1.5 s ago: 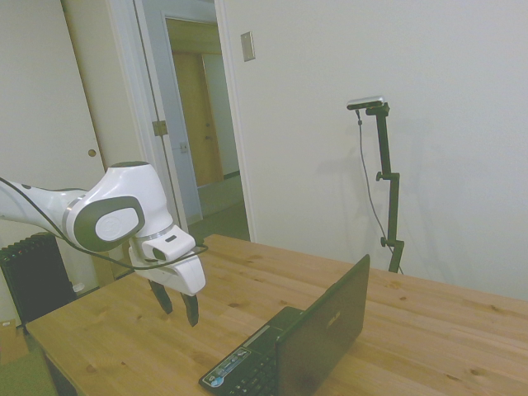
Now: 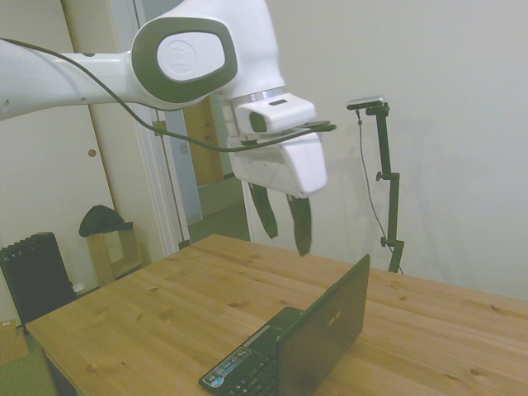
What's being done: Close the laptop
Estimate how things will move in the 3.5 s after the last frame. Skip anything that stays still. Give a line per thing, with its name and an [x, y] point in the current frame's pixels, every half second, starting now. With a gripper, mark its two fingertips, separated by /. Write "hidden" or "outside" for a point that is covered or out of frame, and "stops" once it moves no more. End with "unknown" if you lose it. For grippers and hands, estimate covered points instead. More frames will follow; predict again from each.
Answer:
black ASUS laptop: [294, 347] [294, 347] [294, 347] [294, 347] [294, 347] [294, 347] [290, 346] [279, 343]
gripper: [302, 247]/[274, 232] [409, 339]/[358, 302] [420, 380]/[368, 343] [398, 363]/[351, 332] [384, 353]/[352, 334] [370, 346]/[360, 339] [340, 320]/[340, 320] [284, 296]/[284, 296]

